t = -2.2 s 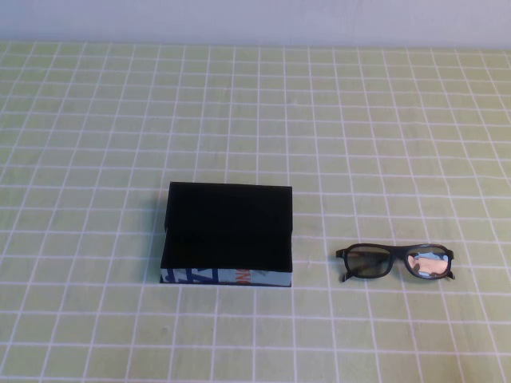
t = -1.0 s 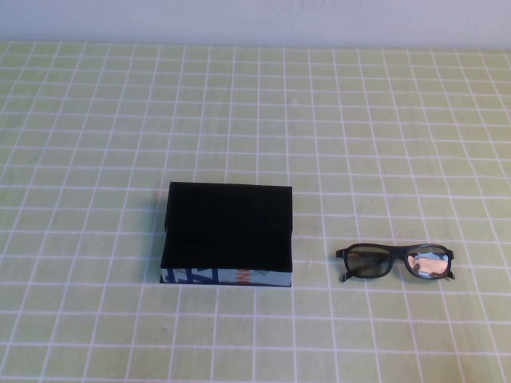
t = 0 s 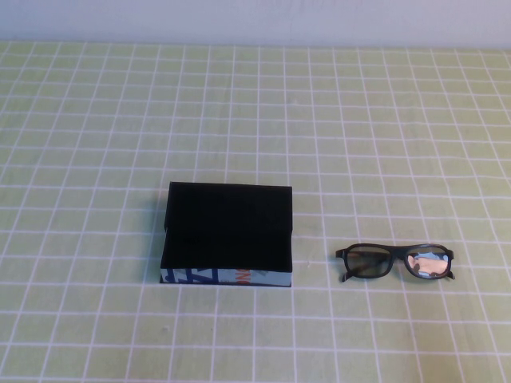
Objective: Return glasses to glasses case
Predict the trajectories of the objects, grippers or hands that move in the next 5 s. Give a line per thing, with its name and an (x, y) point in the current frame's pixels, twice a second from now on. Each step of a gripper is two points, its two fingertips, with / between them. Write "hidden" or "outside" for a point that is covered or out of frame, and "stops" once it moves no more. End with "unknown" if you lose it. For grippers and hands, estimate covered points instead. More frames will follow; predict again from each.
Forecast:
robot's right gripper: outside outside (471, 297)/(471, 297) (422, 263)/(422, 263) (384, 248)/(384, 246) (401, 272)/(399, 245) (393, 260)/(391, 233) (397, 268)/(394, 242) (394, 274)/(392, 253) (398, 275)/(396, 260) (403, 271)/(402, 268)

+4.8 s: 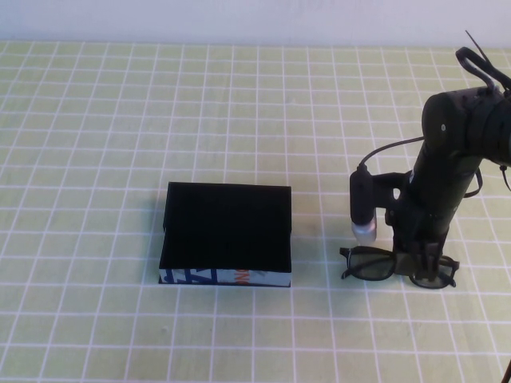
black-framed glasses: (400, 267) (394, 262) (289, 250) (227, 245) (226, 251) stops
robot's right gripper: (401, 272)/(399, 263) (393, 265)/(393, 262) (249, 236)/(249, 233) (227, 247)/(226, 244) (229, 253)/(229, 250) (230, 257)/(230, 254) (232, 259)/(231, 235) (234, 230)/(238, 206) (288, 163)/(288, 163) (286, 156)/(286, 156) (283, 155)/(283, 155)

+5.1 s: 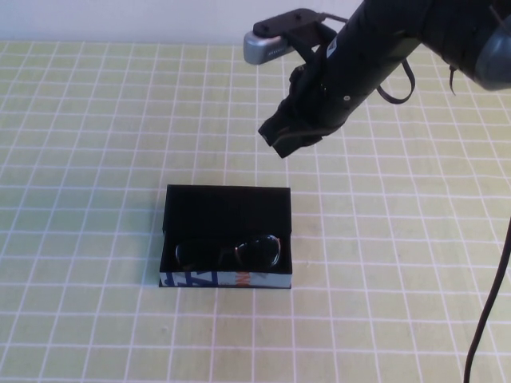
black-framed glasses: (228, 252) (228, 252) (228, 252) (228, 252) (228, 252) (228, 252) (228, 254) (228, 262) (228, 266) (228, 268) (228, 271)
black glasses case: (228, 237) (228, 237) (228, 237) (228, 237) (228, 237) (228, 237) (227, 238) (227, 245) (228, 248) stops
robot's left gripper: outside (96, 306)/(96, 306) (184, 297)/(184, 297) (192, 301)/(192, 301) (193, 297)/(193, 297) (194, 303)/(194, 303) stops
robot's right gripper: (280, 149)/(280, 149) (278, 152)/(278, 152) (283, 140)/(283, 140) (266, 142)/(266, 141) (255, 178)/(255, 178) (249, 179)/(249, 179) (236, 182)/(236, 182) (241, 187)/(242, 187) (249, 188)/(249, 188) (248, 195)/(248, 195) (249, 202)/(249, 202)

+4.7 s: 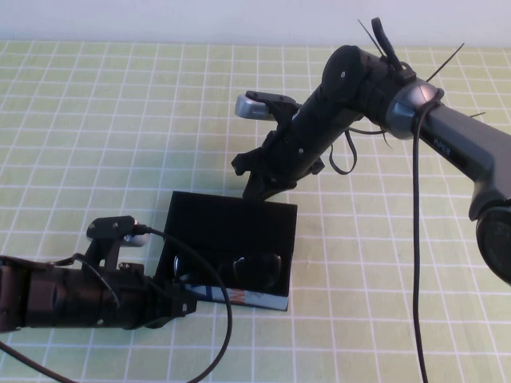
black glasses case: (228, 251) (228, 251) (226, 260) (225, 268) (223, 277) stops
robot's left gripper: (194, 302)/(194, 302) (194, 302)/(194, 302) (193, 298)/(193, 298) (139, 257)/(139, 257) outside outside stops
robot's right gripper: (249, 200)/(249, 200) (242, 202)/(242, 202) (217, 234)/(217, 234) (219, 275)/(219, 275) (226, 239)/(226, 239) (302, 179)/(303, 179) (384, 249)/(384, 249) (416, 253)/(416, 253) outside outside outside

